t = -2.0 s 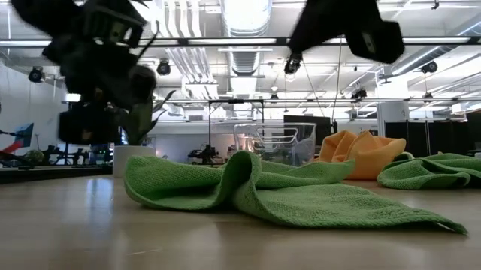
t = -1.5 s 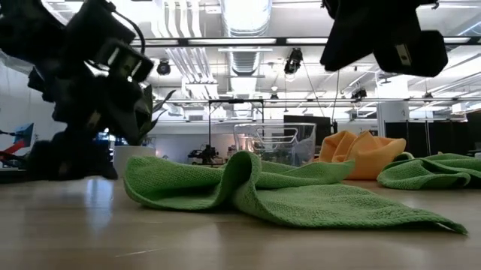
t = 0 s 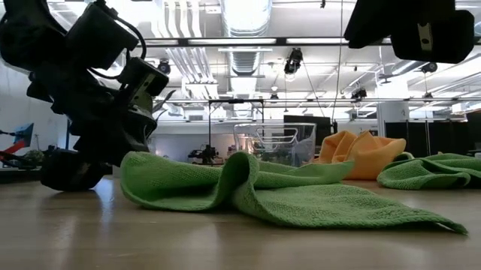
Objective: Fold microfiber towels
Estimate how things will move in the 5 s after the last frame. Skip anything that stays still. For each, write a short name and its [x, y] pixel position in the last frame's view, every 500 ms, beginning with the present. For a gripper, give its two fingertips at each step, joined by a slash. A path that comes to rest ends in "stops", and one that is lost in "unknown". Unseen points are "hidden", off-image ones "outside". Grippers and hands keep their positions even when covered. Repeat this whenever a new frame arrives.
green microfiber towel: [269, 190] [247, 169] [241, 155] [266, 154] [285, 168] [289, 190] [289, 195] stops
robot's left gripper: [154, 176]/[154, 176] [147, 86]/[147, 85] [161, 35]/[161, 35] [299, 14]/[299, 14] [331, 59]/[331, 59] [321, 89]/[333, 58] [193, 79]/[207, 10] [190, 131]/[184, 110] [187, 131]/[176, 115] [197, 159]/[180, 155] [192, 163]/[169, 157]
robot's right gripper: [354, 43]/[355, 46] [366, 39]/[367, 42] [360, 65]/[362, 67] [435, 37]/[436, 40] outside outside [390, 10]/[390, 14] [282, 100]/[294, 109] [282, 118]/[295, 125] [264, 157]/[276, 161] [274, 182]/[287, 183]

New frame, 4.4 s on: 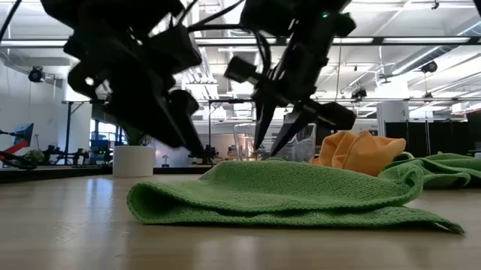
robot's left gripper: [198, 152]/[182, 148] [194, 162]/[173, 157] [192, 164]/[169, 157] [193, 163]/[171, 156] [194, 163]/[172, 155] [194, 163]/[172, 156] [189, 167]/[168, 159] [180, 173]/[159, 163] [204, 146]/[190, 121] [212, 142]/[206, 115] [217, 142]/[214, 116]
robot's right gripper: [258, 150]/[270, 156] [265, 182]/[278, 184] [288, 170]/[292, 170] [267, 167]/[278, 169] [274, 177]/[286, 178] [296, 165]/[296, 165] [324, 161]/[325, 161] [331, 134]/[337, 134] [350, 144]/[362, 152] [350, 182]/[359, 187] [353, 177]/[353, 178]

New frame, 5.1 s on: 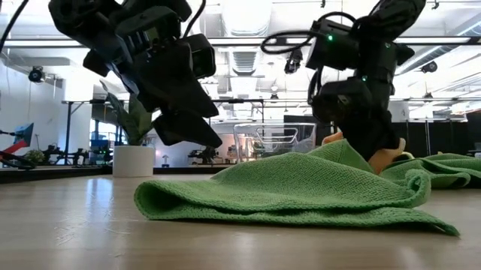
green microfiber towel: [297, 190] [295, 194] [295, 195] [295, 195] [295, 195] [295, 195] [292, 195] [297, 196] [310, 200] [317, 205] [315, 206]
robot's left gripper: [218, 142]/[216, 116] [219, 142]/[217, 115] [220, 142]/[218, 115] [227, 142]/[229, 120] [232, 144]/[237, 130] [246, 155]/[250, 155] [239, 180]/[241, 180] [220, 180]/[220, 180] [184, 190]/[184, 190] [172, 158]/[172, 157] [172, 187]/[168, 183]
robot's right gripper: [349, 175]/[349, 175] [326, 164]/[326, 164] [326, 164]/[326, 164] [322, 161]/[327, 164] [307, 107]/[313, 115] [323, 89]/[329, 99] [316, 76]/[321, 85] [315, 94]/[319, 102] [323, 136]/[325, 144] [330, 126]/[332, 134] [379, 189]/[377, 194]

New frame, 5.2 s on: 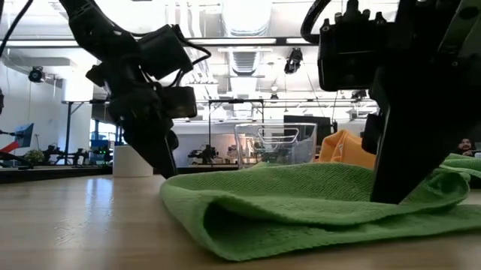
green microfiber towel: [312, 205] [316, 205] [316, 205] [317, 205] [277, 199] [263, 197] [263, 197] [263, 197] [263, 196] [263, 193] [263, 191]
robot's left gripper: [175, 183]/[172, 179] [179, 175]/[179, 169] [211, 144]/[213, 132] [189, 199]/[194, 193] [175, 177]/[180, 173] [182, 144]/[184, 127] [192, 126]/[193, 104] [190, 127]/[191, 105] [187, 129]/[189, 106] [181, 118]/[181, 90] [172, 155]/[176, 123]
robot's right gripper: [384, 213]/[382, 217] [344, 146]/[345, 153] [281, 152]/[285, 155] [284, 179]/[288, 180] [296, 166]/[299, 167] [331, 145]/[336, 150] [361, 153]/[383, 168] [369, 186]/[385, 194] [367, 196]/[381, 202] [357, 165]/[357, 165] [349, 103]/[350, 103]

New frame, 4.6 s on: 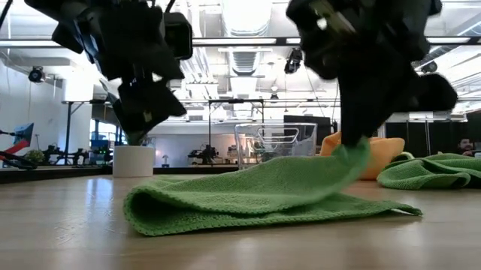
green microfiber towel: [263, 193] [262, 190] [257, 197] [253, 206] [255, 211] [244, 211] [232, 211] [217, 211] [210, 211] stops
robot's left gripper: [181, 110]/[179, 80] [168, 176]/[173, 147] [147, 159]/[152, 121] [136, 136]/[139, 97] [153, 113]/[145, 76] [182, 155]/[172, 137] [137, 198]/[125, 189] [165, 125]/[158, 119] [134, 128]/[137, 110] [130, 187]/[146, 172] [143, 202]/[164, 183]
robot's right gripper: [352, 146]/[353, 146] [355, 101]/[355, 101] [356, 97]/[356, 97] [449, 185]/[450, 185] [425, 79]/[435, 108] [387, 159]/[373, 167] [422, 177]/[405, 183] [335, 26]/[332, 51] [293, 24]/[297, 42] stops

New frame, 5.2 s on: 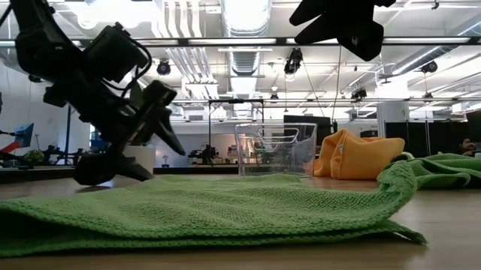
green microfiber towel: [210, 211] [210, 210] [213, 211] [203, 205] [201, 203] [201, 203] [200, 200] [198, 198] [196, 195] [191, 194] [186, 192]
robot's left gripper: [151, 206]/[177, 182] [161, 201]/[176, 186] [170, 184]/[171, 183] [177, 165]/[177, 164] [181, 152]/[181, 152] [178, 157]/[177, 157] [180, 123]/[180, 123] [171, 125]/[171, 125] [171, 126]/[171, 126] [167, 144]/[167, 144] [170, 142]/[170, 142]
robot's right gripper: [293, 27]/[296, 42] [293, 29]/[296, 40] [275, 34]/[277, 45] [243, 99]/[247, 111] [224, 147]/[224, 152] [230, 149]/[229, 154] [230, 151]/[227, 155] [261, 170]/[257, 173] [263, 173]/[262, 174] [269, 156]/[268, 157] [266, 151]/[266, 151]

